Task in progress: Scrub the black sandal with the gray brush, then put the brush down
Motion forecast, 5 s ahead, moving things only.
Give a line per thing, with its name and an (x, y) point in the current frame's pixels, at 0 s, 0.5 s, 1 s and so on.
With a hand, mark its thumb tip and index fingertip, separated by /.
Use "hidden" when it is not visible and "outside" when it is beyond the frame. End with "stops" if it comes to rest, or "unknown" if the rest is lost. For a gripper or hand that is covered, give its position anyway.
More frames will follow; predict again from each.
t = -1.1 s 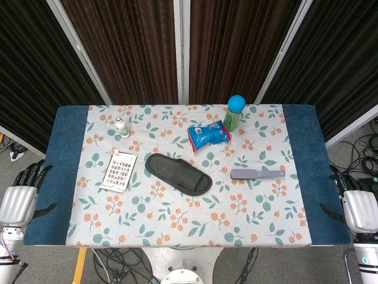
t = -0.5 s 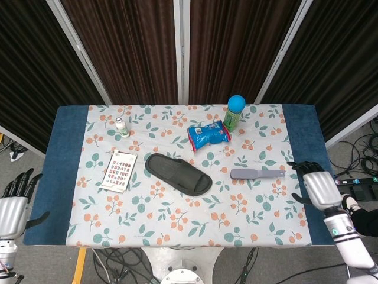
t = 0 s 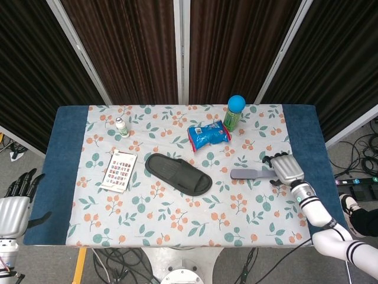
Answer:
gray brush: (257, 174) (257, 174) (257, 174) (256, 174) (254, 170) (255, 161) (248, 159) (242, 162) (226, 167) (210, 173) (207, 180)
left robot hand: (51, 212)/(45, 174) (53, 212)/(46, 174) (52, 213)/(45, 175) (51, 213)/(43, 176) (56, 206)/(51, 168) (99, 188)/(109, 154) (145, 177)/(165, 148) (158, 180)/(178, 153) (160, 184)/(177, 160) stops
right robot hand: (270, 181)/(263, 161) (265, 185)/(259, 169) (264, 186)/(260, 170) (260, 184)/(259, 170) (259, 175)/(258, 167) (258, 167)/(258, 158) (253, 164)/(252, 155) (247, 166)/(245, 157) (232, 171)/(229, 162) (217, 176)/(213, 168) (214, 182)/(209, 175)

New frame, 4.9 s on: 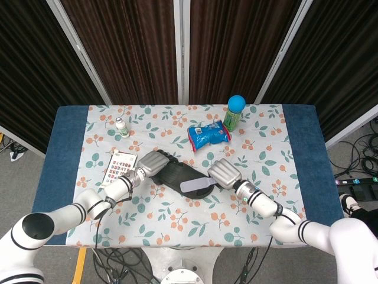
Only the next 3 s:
gray brush: (207, 182) (205, 170) (212, 182) (211, 183) (224, 178) (242, 172) (238, 182)
left robot hand: (161, 184)/(178, 161) (162, 186)/(179, 163) (161, 186)/(178, 163) (161, 186)/(178, 163) (161, 186)/(179, 163) (152, 177)/(174, 145) (115, 167)/(122, 131)
right robot hand: (215, 185)/(210, 177) (213, 173)/(208, 166) (220, 185)/(214, 177) (218, 185)/(213, 177) (230, 182)/(226, 173) (248, 176)/(246, 167) (259, 183)/(246, 150)

